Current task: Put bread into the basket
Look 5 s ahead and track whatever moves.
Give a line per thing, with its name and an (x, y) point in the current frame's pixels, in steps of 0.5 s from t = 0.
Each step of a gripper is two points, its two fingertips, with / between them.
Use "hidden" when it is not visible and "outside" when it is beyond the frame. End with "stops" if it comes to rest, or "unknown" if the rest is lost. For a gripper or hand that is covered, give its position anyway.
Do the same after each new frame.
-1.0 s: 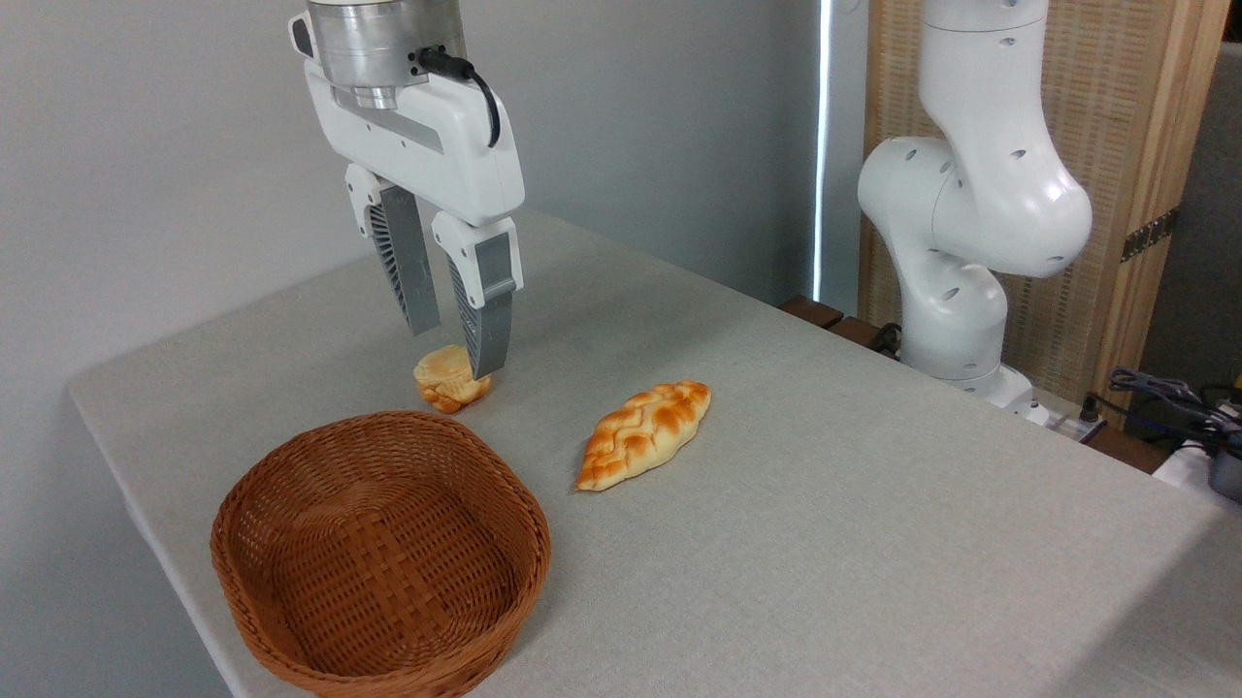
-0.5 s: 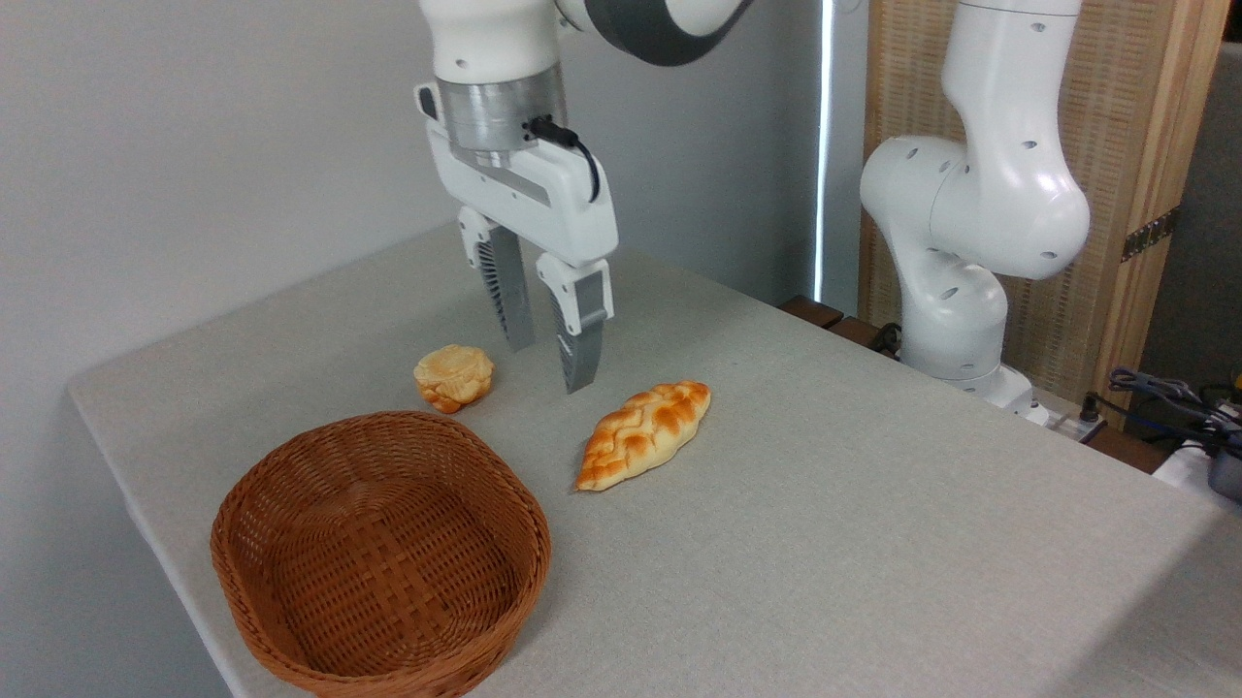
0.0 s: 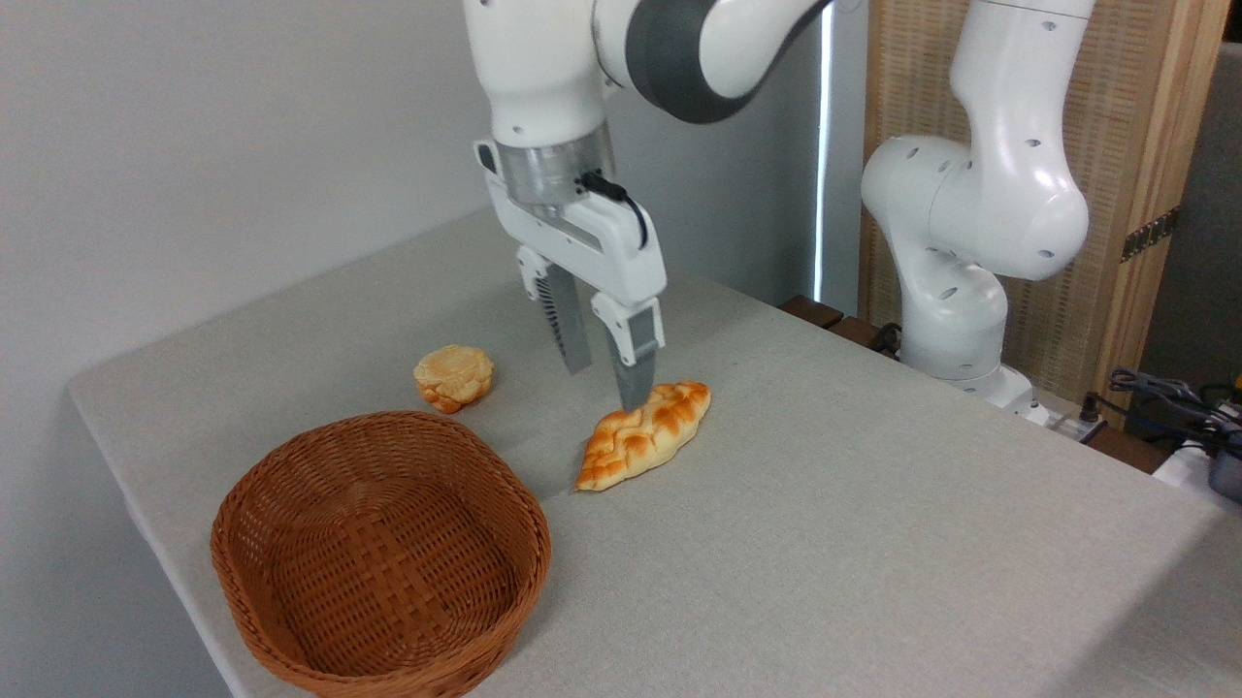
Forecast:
long braided bread loaf: (644, 434) (644, 434) (644, 434) (644, 434) (644, 434) (644, 434) (642, 432) (642, 434) (635, 428) (615, 412) (548, 386)
robot gripper: (578, 368)/(635, 405) (613, 377)/(666, 415) (634, 397)/(685, 436) (635, 405)/(685, 444) (635, 405)/(685, 444) (635, 407)/(685, 444) (637, 411)/(685, 450) (640, 417)/(679, 448) (637, 413)/(664, 433) (616, 394)/(639, 412) (551, 365)/(572, 380)

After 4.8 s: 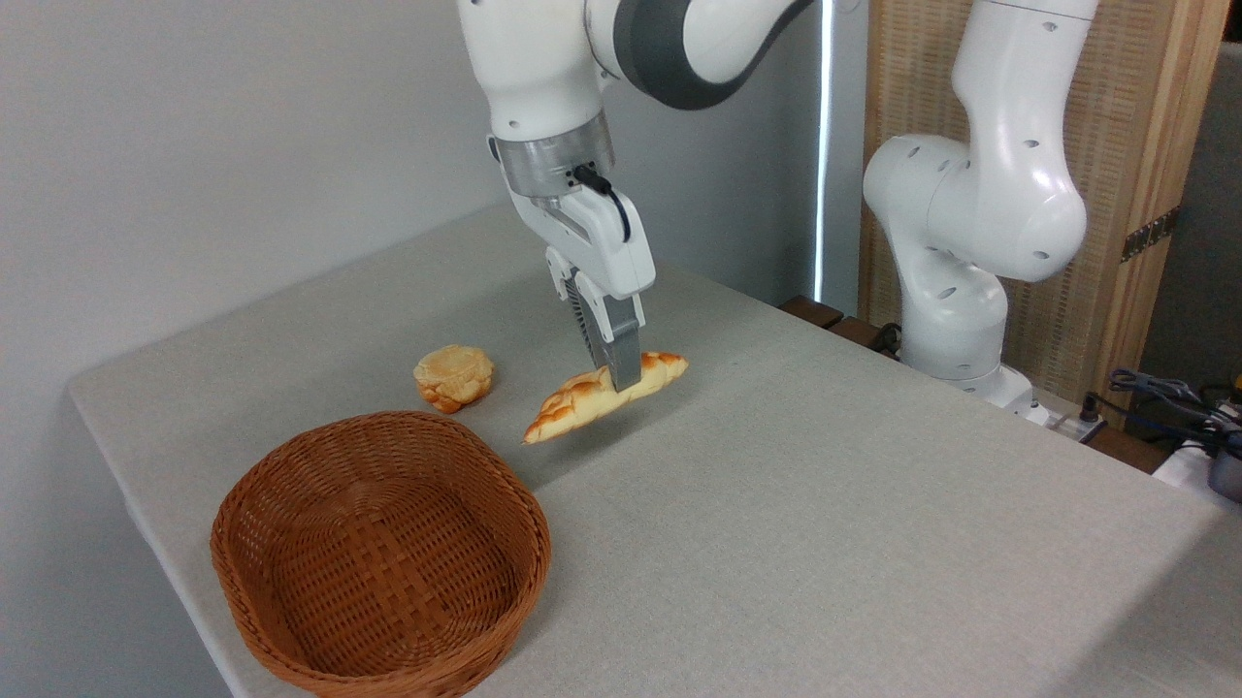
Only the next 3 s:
long braided bread loaf: (603, 394) (464, 374) (318, 465) (332, 469) (355, 499) (375, 525) (375, 525)
robot gripper: (603, 372)/(627, 388) (473, 353)/(489, 368) (334, 444)/(344, 463) (344, 449)/(356, 469) (346, 407)/(372, 446) (359, 345)/(408, 401) (441, 304)/(503, 353)

